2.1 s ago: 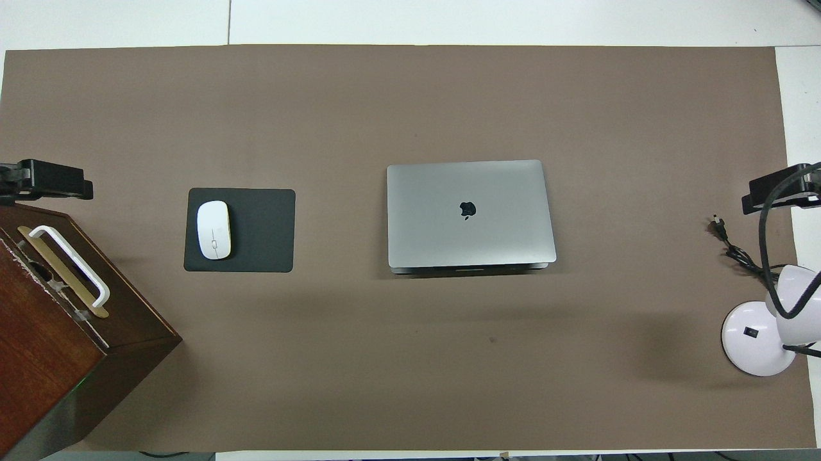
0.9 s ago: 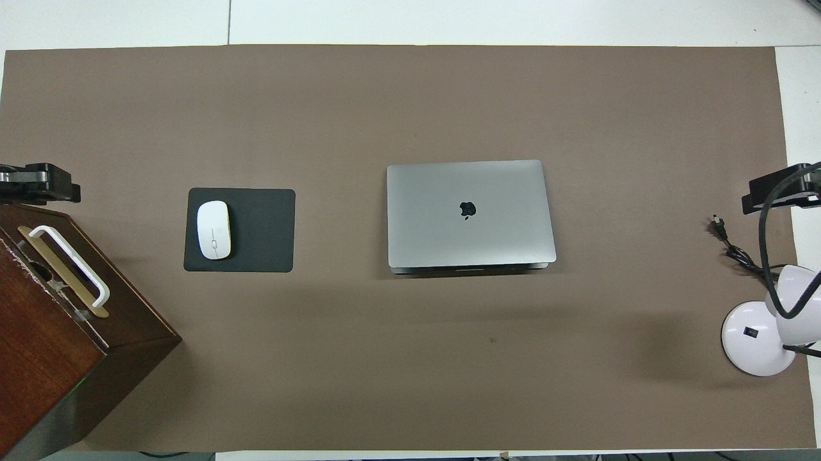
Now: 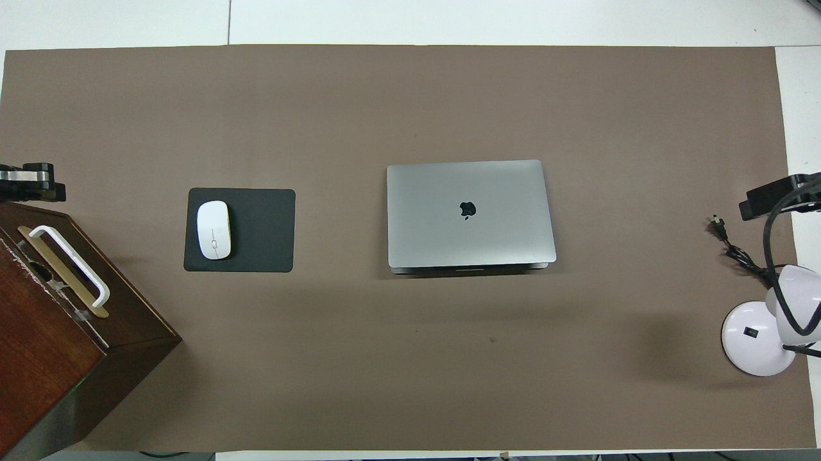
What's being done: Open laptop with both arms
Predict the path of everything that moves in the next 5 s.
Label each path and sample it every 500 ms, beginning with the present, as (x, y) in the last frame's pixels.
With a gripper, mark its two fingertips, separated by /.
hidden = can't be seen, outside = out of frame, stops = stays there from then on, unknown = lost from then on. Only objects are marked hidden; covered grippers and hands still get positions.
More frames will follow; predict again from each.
robot's left gripper: (55, 191)/(55, 191) (58, 158)/(57, 158) (70, 143)/(70, 143) (135, 151)/(135, 151) (223, 201)/(223, 201) (283, 242)/(282, 241) (312, 258)/(312, 258) (345, 265)/(344, 265) (362, 271)/(362, 271) (379, 284)/(379, 284) (389, 270)/(389, 270)
robot's right gripper: (817, 202)/(748, 210) (808, 201)/(742, 213) (743, 195)/(685, 215) (688, 219)/(629, 254) (648, 233)/(602, 275) (596, 238)/(563, 281) (563, 241)/(538, 284) (535, 247)/(512, 287) (528, 245)/(508, 285) (534, 231)/(514, 271) (532, 226)/(512, 266)

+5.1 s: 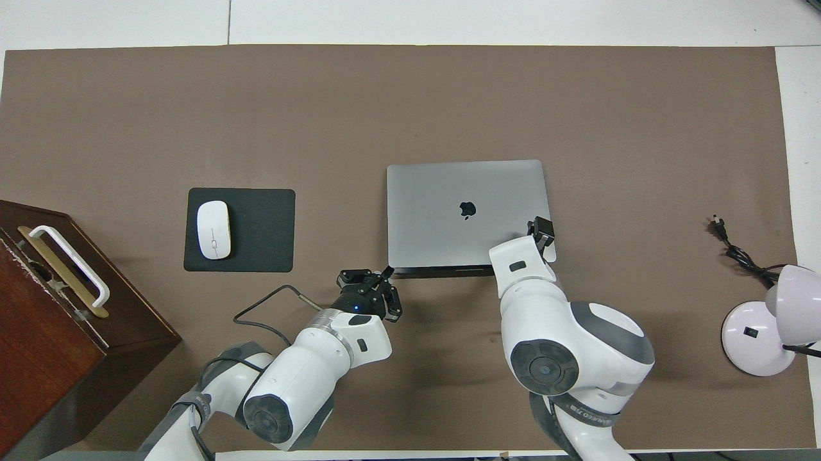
silver laptop: (470, 216) (470, 216) (470, 216) (470, 216) (469, 216) (468, 216) (468, 216) (469, 209) (470, 194) stops
robot's left gripper: (390, 268)/(389, 268) (395, 261)/(394, 261) (398, 255)/(398, 255) stops
robot's right gripper: (532, 226)/(511, 265) (530, 222)/(509, 262) (529, 222)/(508, 261) (529, 222)/(508, 261) (533, 205)/(511, 245) (547, 174)/(522, 216) (574, 131)/(545, 176) (588, 98)/(556, 145) (613, 71)/(574, 118) (611, 77)/(569, 121) (639, 130)/(584, 169)

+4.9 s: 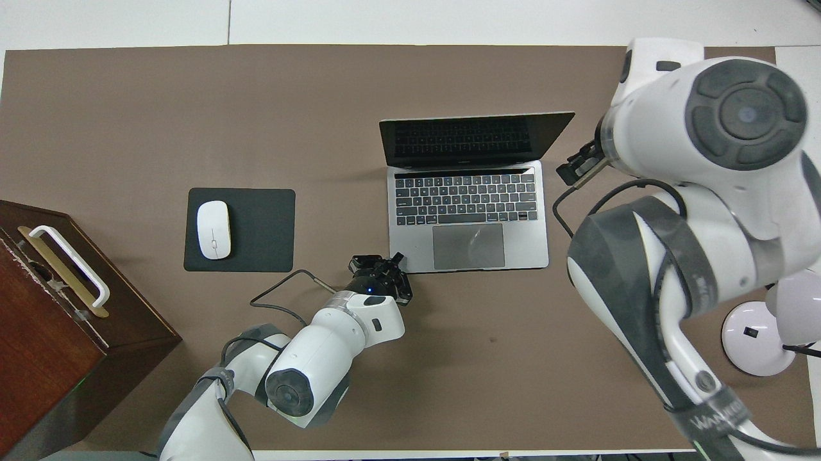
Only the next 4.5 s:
robot's left gripper: (399, 254)/(399, 254) (405, 243)/(404, 243) (376, 210)/(376, 210) (280, 176)/(280, 176) (158, 175)/(146, 174) (56, 194)/outside (62, 199)/outside (91, 194)/(19, 202) (91, 212)/(19, 218) (91, 215)/(20, 221)
robot's right gripper: (628, 121)/(575, 160) (692, 186)/(627, 212) (731, 239)/(659, 256) (724, 229)/(654, 236) (727, 230)/(656, 234) (792, 224)/(721, 217) (818, 227)/(746, 219) (816, 217)/(744, 212) (795, 203)/(724, 200) (759, 201)/(686, 206)

